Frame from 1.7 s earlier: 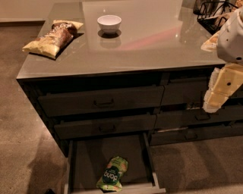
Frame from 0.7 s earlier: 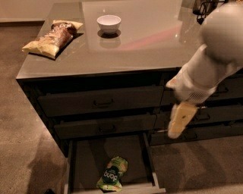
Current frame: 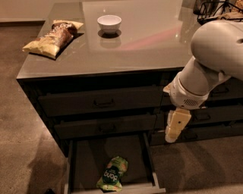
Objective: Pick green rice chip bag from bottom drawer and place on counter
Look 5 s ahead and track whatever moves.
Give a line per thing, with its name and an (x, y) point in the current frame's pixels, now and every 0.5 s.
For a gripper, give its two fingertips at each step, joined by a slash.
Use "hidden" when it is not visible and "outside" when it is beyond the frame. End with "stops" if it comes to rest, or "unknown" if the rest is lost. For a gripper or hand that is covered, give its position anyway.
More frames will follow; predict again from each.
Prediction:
robot gripper: (164, 90)/(170, 141) (151, 105)/(160, 152) (139, 120)/(151, 163) (125, 132)/(141, 172) (110, 138)/(130, 175) (107, 136)/(129, 173) (106, 136)/(128, 173) (100, 138)/(126, 166) (95, 142)/(124, 162) (92, 148)/(121, 162) (92, 155)/(118, 167)

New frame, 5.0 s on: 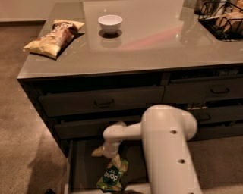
green rice chip bag: (113, 174) (113, 174) (113, 175) (113, 175) (109, 174) (104, 171) (99, 169) (103, 165) (115, 158) (125, 146) (132, 119)
robot gripper: (92, 155)/(118, 167) (93, 161)/(118, 173) (93, 166)/(120, 177) (99, 171)/(121, 178) (99, 171)/(117, 178) (97, 168)/(110, 176) (95, 165)/(104, 174) (96, 163)/(107, 171) (108, 157)/(116, 163) (120, 145)/(127, 151) (127, 117)/(136, 125)

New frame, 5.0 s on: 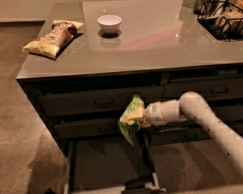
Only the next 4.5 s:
green rice chip bag: (132, 119) (134, 112) (132, 104) (126, 90) (118, 67) (110, 46) (109, 39) (110, 38) (108, 42) (105, 45)
robot gripper: (127, 117)/(136, 125) (129, 110)/(138, 119) (127, 102)/(137, 111) (122, 91)/(132, 99) (112, 66)/(125, 77) (103, 43)/(117, 57) (102, 32)/(115, 49) (104, 30)/(115, 48) (103, 30)/(115, 50) (99, 27)/(114, 51)

